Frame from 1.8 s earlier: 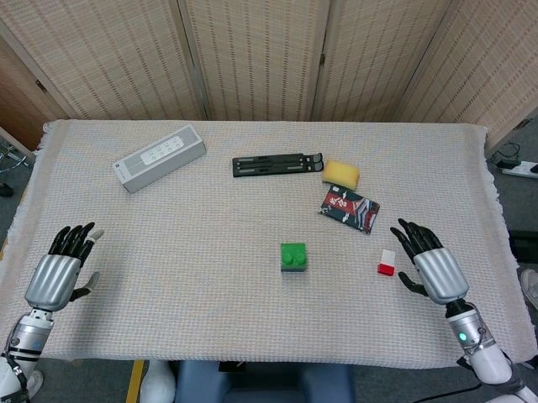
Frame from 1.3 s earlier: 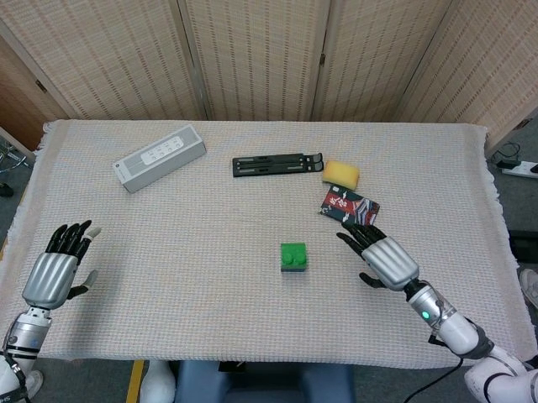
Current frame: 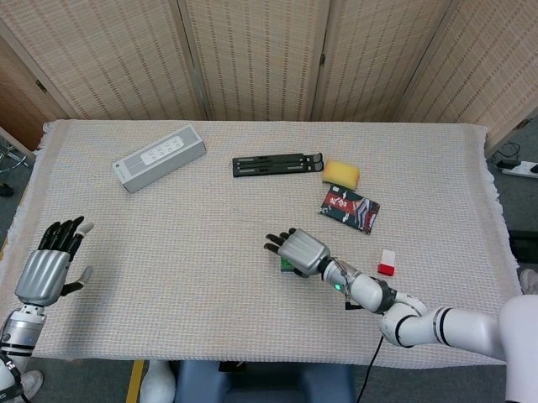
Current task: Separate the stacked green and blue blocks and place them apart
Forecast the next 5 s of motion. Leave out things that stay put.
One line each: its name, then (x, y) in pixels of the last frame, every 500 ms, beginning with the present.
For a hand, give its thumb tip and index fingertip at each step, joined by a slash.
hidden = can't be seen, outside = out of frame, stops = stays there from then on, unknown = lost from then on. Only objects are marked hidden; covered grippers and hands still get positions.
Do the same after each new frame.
green block: (293, 256) (295, 255) (289, 253) (268, 252) (249, 251) (235, 249) (224, 251) (219, 255) stops
blue block: (293, 260) (294, 259) (288, 258) (267, 257) (248, 256) (234, 254) (223, 257) (217, 261) stops
left robot hand: (90, 268)/(92, 224) (90, 267)/(92, 224) (90, 268)/(92, 224) (104, 270)/(107, 226) (131, 274)/(135, 228) (163, 278)/(169, 229) (184, 285)/(195, 233) (192, 284)/(203, 233) (196, 283)/(207, 233) (200, 281)/(210, 234) (203, 278)/(211, 236)
right robot hand: (295, 271)/(265, 246) (299, 269)/(275, 248) (293, 268)/(271, 250) (273, 267)/(251, 249) (255, 265)/(231, 248) (242, 263)/(217, 246) (232, 267)/(207, 249) (226, 270)/(201, 253) (225, 270)/(201, 253) stops

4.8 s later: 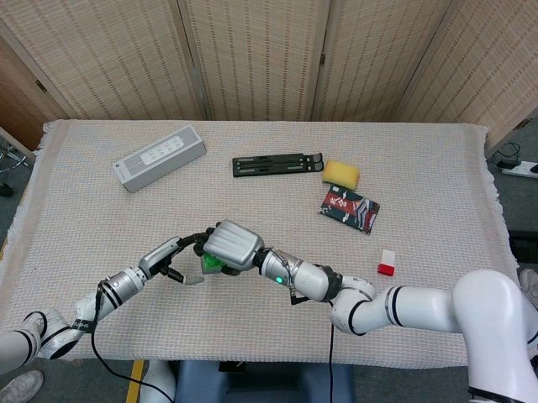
green block: (215, 254) (214, 254) (214, 251) (213, 252) (214, 249) (211, 248) (212, 245) (230, 238) (273, 236) (301, 247) (314, 255)
blue block: (214, 260) (212, 260) (211, 257) (210, 256) (210, 252) (207, 250) (204, 247) (195, 239) (163, 231) (130, 235) (122, 242)
left robot hand: (203, 280)/(211, 235) (203, 275)/(210, 237) (203, 271)/(208, 238) (203, 269)/(206, 238) (202, 266)/(203, 238) (201, 264)/(200, 238) (197, 258)/(196, 238) (186, 251)/(184, 233) (152, 244)/(150, 226) (117, 249)/(117, 230) (104, 257)/(106, 237)
right robot hand: (222, 269)/(198, 253) (220, 269)/(196, 253) (219, 267)/(196, 250) (218, 267)/(195, 249) (219, 264)/(197, 246) (215, 264)/(194, 243) (215, 261)/(194, 240) (233, 254)/(213, 233) (276, 251)/(257, 230) (303, 262)/(286, 240) (316, 269)/(296, 245)

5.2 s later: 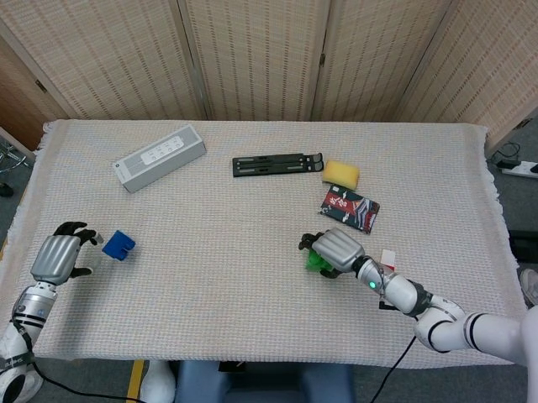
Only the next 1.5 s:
green block: (319, 259) (325, 264) (319, 277) (321, 277)
blue block: (119, 245) (129, 253) (136, 260) (136, 260)
left robot hand: (98, 260)/(102, 240) (101, 272)/(100, 217) (96, 273)/(96, 217) (84, 279)/(83, 224)
right robot hand: (321, 272)/(300, 247) (333, 263)/(304, 227) (366, 257)/(344, 216) (435, 260)/(431, 212)

